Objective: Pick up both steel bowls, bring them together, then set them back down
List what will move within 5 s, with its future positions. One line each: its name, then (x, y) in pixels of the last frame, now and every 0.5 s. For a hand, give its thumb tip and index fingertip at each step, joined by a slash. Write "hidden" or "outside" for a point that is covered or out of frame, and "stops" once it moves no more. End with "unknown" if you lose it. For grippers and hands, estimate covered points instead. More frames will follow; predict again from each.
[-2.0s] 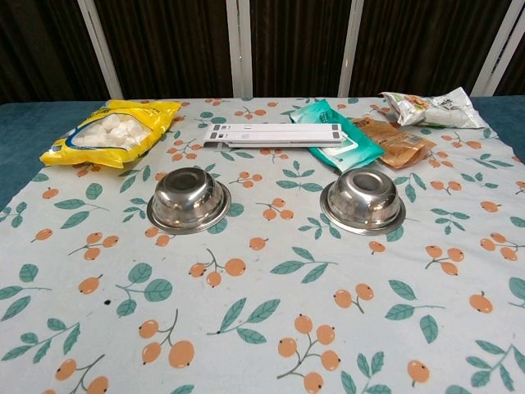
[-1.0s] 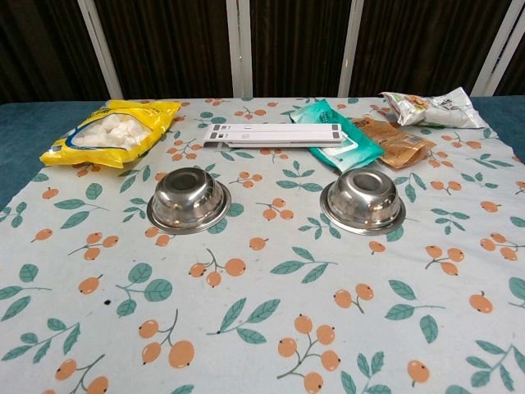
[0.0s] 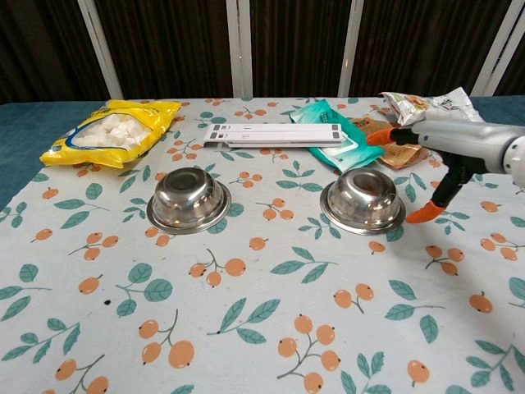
steel bowl: (189, 201) (189, 201) (189, 201) (189, 201) (189, 201) (189, 201) (189, 201) (186, 208) (183, 210) (178, 213) (172, 207)
steel bowl: (363, 202) (363, 202) (363, 203) (361, 211) (380, 181) (446, 132) (492, 110) (516, 98) (522, 99) (522, 104) (520, 99)
left robot hand: outside outside outside outside outside (87, 198)/(135, 130) (158, 214)/(196, 152) (190, 228)/(222, 167) (191, 231)/(219, 172) (185, 233)/(206, 181) (181, 225)/(204, 185)
right robot hand: (408, 219)/(368, 141) (374, 229)/(336, 162) (368, 228)/(332, 172) (365, 236)/(332, 185) (383, 206)/(353, 152) (450, 157)/(418, 101) (498, 134)/(466, 78) (521, 122)/(493, 67) (523, 123)/(500, 69) (523, 129)/(500, 74) (523, 124)/(498, 70)

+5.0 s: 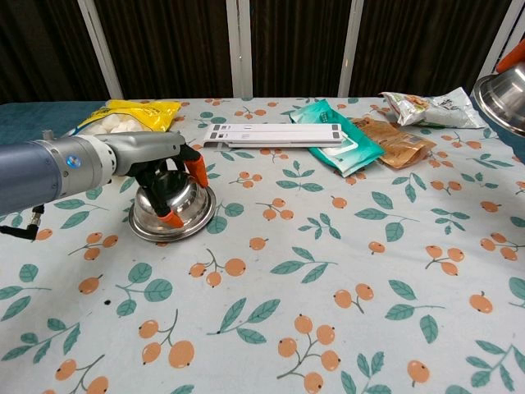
steel bowl: (172, 207) (180, 184) (198, 98) (171, 38) (205, 40) (229, 50) (243, 54) (228, 46) (249, 54) (227, 44) (178, 73)
steel bowl: (520, 99) (523, 86) (494, 46) (431, 15) (359, 29) (320, 48) (294, 54) (309, 50) (303, 56) (330, 48) (383, 81)
left robot hand: (181, 225)/(204, 185) (191, 197)/(208, 155) (206, 80)/(211, 51) (176, 5)/(176, 0) (209, 8)/(205, 0) (236, 26)/(227, 0) (251, 35)/(239, 0) (234, 24)/(224, 0) (258, 36)/(245, 0) (235, 23)/(224, 0) (189, 64)/(187, 28)
right robot hand: (523, 124)/(498, 70) (523, 109)/(504, 54) (488, 60)/(477, 7) (435, 0)/(439, 0) (363, 2)/(371, 0) (318, 30)/(327, 3) (285, 34)/(299, 3) (304, 27)/(316, 0) (295, 34)/(307, 4) (329, 25)/(338, 1) (384, 83)/(369, 42)

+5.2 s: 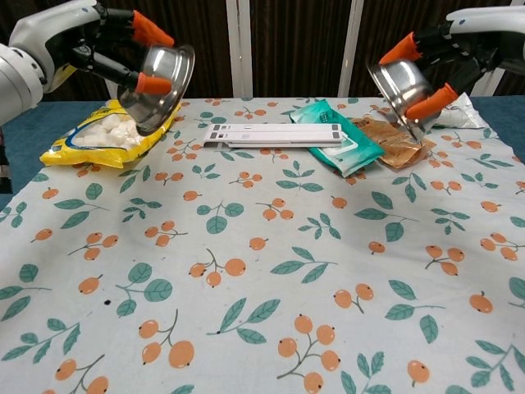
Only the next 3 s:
steel bowl: (157, 89) (138, 146) (147, 177) (156, 193) (166, 204) stops
steel bowl: (405, 98) (410, 151) (409, 181) (405, 189) stops
left robot hand: (169, 87)/(172, 43) (155, 145)/(156, 110) (165, 176)/(166, 143) (175, 176)/(176, 133) (185, 162)/(188, 100) (67, 108)/(76, 29) outside
right robot hand: (408, 114)/(381, 63) (420, 173)/(385, 122) (419, 203)/(381, 155) (415, 205)/(379, 151) (413, 196)/(380, 130) (493, 99)/(488, 23) outside

